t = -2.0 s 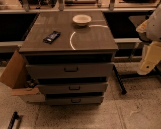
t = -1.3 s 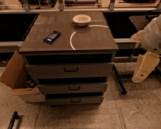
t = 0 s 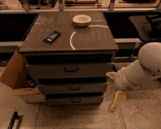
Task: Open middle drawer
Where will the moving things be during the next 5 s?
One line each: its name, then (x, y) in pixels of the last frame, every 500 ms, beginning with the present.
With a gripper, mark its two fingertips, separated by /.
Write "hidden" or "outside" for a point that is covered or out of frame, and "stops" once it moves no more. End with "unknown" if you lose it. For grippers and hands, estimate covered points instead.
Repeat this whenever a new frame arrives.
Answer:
gray drawer with black handle: (73, 77) (73, 77) (73, 77) (73, 77) (73, 77) (73, 77) (73, 77) (73, 77) (73, 77) (73, 79) (73, 82)
robot gripper with yellow fingers: (106, 74)/(110, 111) (102, 85)/(105, 118) (99, 92)/(101, 121) (97, 90)/(101, 119) (95, 86)/(100, 113) (92, 83)/(98, 107) (89, 80)/(96, 103) (89, 80)/(94, 102) (88, 82)/(91, 100) (88, 84)/(89, 98) (88, 88)/(88, 94)

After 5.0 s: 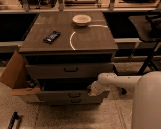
gray drawer with black handle: (73, 82) (73, 84) (73, 86) (73, 86) (73, 85) (73, 85) (73, 85) (73, 87) (73, 91) (73, 96) (72, 98)
robot gripper with yellow fingers: (88, 88)/(88, 94) (88, 90)/(89, 97) (89, 93)/(90, 99) (88, 91)/(91, 102) (88, 88)/(91, 105) (88, 86)/(94, 109) (88, 88)/(95, 111) (89, 93)/(94, 111) (90, 99)/(94, 112) (91, 104)/(93, 114) (91, 107)/(92, 115)

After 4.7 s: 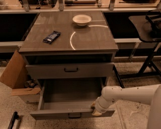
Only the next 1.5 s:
robot gripper with yellow fingers: (91, 106)/(93, 114) (91, 107)/(92, 116) (91, 108)/(92, 117) (91, 109)/(91, 117)

